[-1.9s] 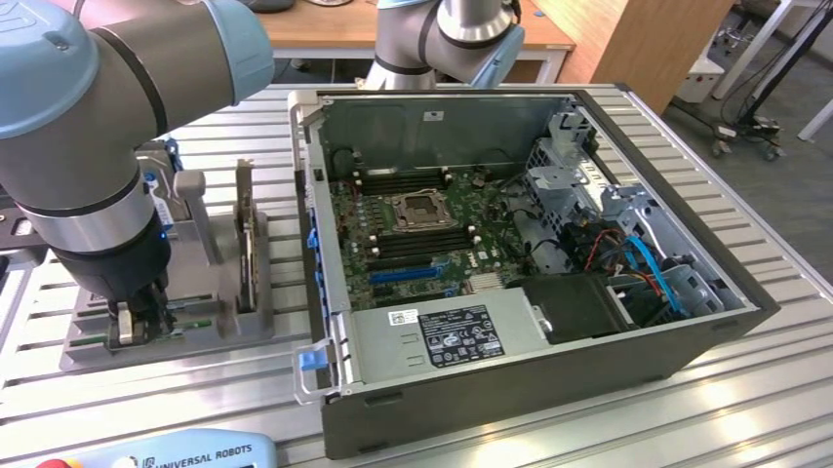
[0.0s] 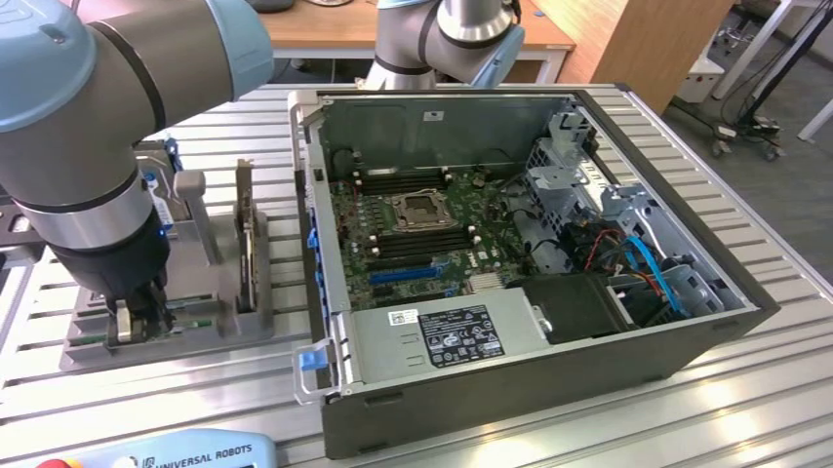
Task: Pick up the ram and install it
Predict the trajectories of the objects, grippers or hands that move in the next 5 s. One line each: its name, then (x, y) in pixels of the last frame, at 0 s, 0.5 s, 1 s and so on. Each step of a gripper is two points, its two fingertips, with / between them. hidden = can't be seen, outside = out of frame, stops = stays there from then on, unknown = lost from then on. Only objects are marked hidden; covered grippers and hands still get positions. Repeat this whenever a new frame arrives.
green RAM stick: (141, 334) (138, 330) (134, 326) (130, 320) (126, 313) (121, 307) (116, 300) (111, 294) (106, 287) (101, 281) (96, 274)
gripper: (159, 326)/(159, 328) (157, 323)/(157, 324) (154, 318)/(154, 319) (150, 312)/(150, 313) (146, 304)/(146, 306) (142, 297)/(141, 298) (138, 291)/(138, 292) (135, 285)/(135, 287) (131, 279)/(131, 281) (128, 273)/(127, 275) (124, 266)/(124, 268)

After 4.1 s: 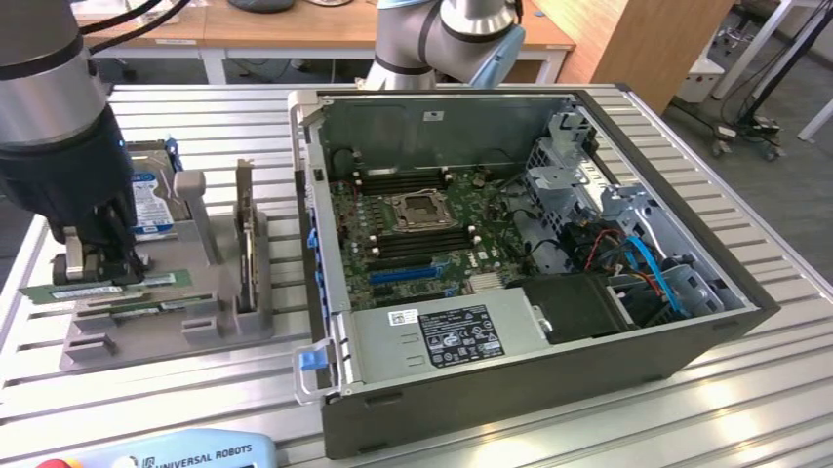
green RAM stick: (105, 286) (100, 279) (95, 273) (91, 266) (87, 259) (83, 252) (79, 245) (74, 235) (69, 225) (65, 218) (62, 212)
gripper: (131, 278)/(130, 280) (127, 272)/(127, 273) (123, 265)/(123, 266) (119, 258)/(119, 260) (116, 251)/(115, 253) (112, 244)/(111, 245) (107, 235)/(107, 237) (103, 225)/(102, 227) (97, 216)/(97, 217) (92, 206)/(91, 208) (88, 197)/(87, 199)

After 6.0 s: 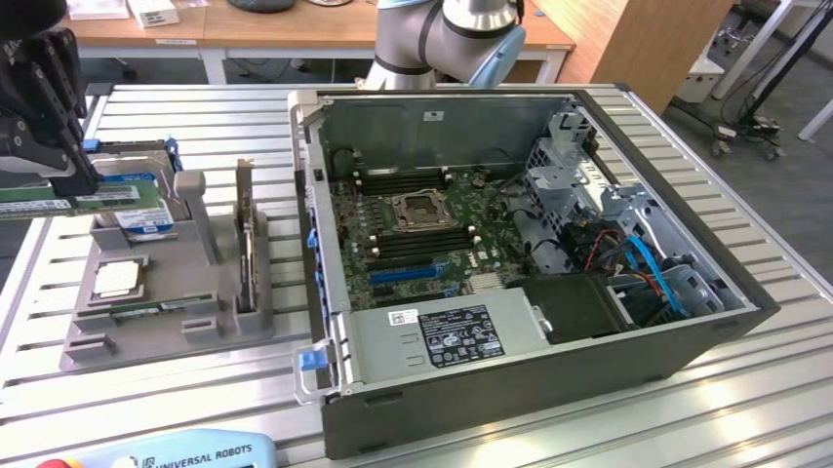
green RAM stick: (56, 200) (55, 199) (54, 198) (57, 197) (61, 197) (72, 196) (89, 194) (120, 192) (134, 191) (153, 189) (172, 187)
gripper: (82, 188)/(82, 190) (82, 188)/(82, 190) (81, 185)/(80, 187) (80, 185)/(80, 186) (84, 184)/(83, 186) (94, 184)/(94, 185) (106, 183)/(106, 185) (132, 182)/(132, 183) (166, 180)/(166, 181) (183, 179)/(183, 180) (201, 178)/(201, 179)

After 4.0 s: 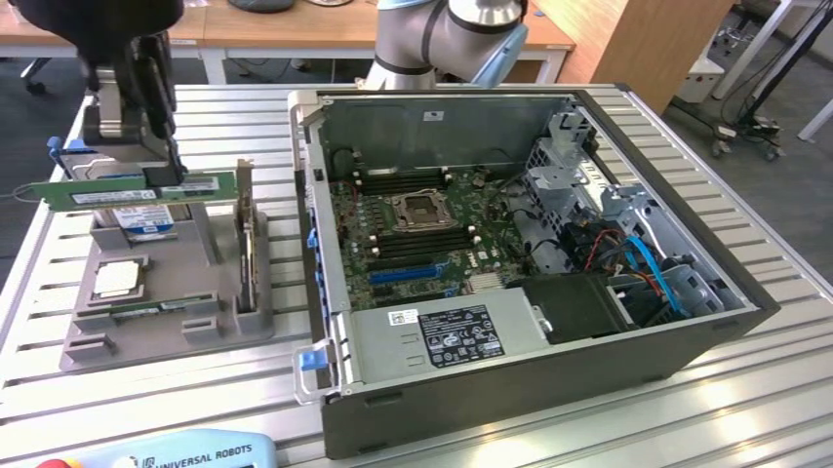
green RAM stick: (134, 191) (153, 189) (172, 187) (189, 186) (211, 185) (234, 183) (256, 182) (277, 180) (297, 179) (319, 177) (342, 175)
gripper: (166, 180)/(166, 181) (183, 179)/(183, 180) (201, 178)/(201, 179) (219, 176)/(219, 178) (239, 175)/(239, 177) (259, 174)/(259, 176) (280, 173)/(280, 174) (301, 171)/(302, 173) (324, 170)/(324, 171) (344, 168)/(344, 170) (363, 167)/(364, 168)

